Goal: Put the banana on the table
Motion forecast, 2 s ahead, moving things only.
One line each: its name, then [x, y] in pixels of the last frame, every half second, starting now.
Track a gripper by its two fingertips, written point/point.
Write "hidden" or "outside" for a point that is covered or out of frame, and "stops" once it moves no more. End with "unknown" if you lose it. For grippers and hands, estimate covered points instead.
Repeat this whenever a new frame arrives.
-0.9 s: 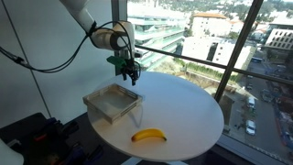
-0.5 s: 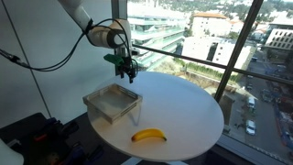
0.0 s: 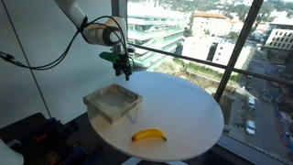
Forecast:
gripper: [127, 80]/[119, 76] [123, 79]/[114, 75] [120, 79]/[111, 75] stops

